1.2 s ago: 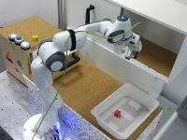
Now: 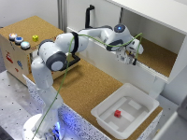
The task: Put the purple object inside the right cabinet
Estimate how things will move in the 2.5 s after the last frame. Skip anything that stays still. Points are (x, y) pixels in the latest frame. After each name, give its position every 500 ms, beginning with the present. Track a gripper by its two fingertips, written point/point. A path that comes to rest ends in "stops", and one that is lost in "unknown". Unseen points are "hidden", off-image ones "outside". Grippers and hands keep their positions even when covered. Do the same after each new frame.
gripper: (134, 52)/(131, 51) (139, 52)/(136, 51) (141, 50)/(137, 49) (140, 51)/(130, 47) (135, 50)/(125, 46) (135, 50)/(124, 46)

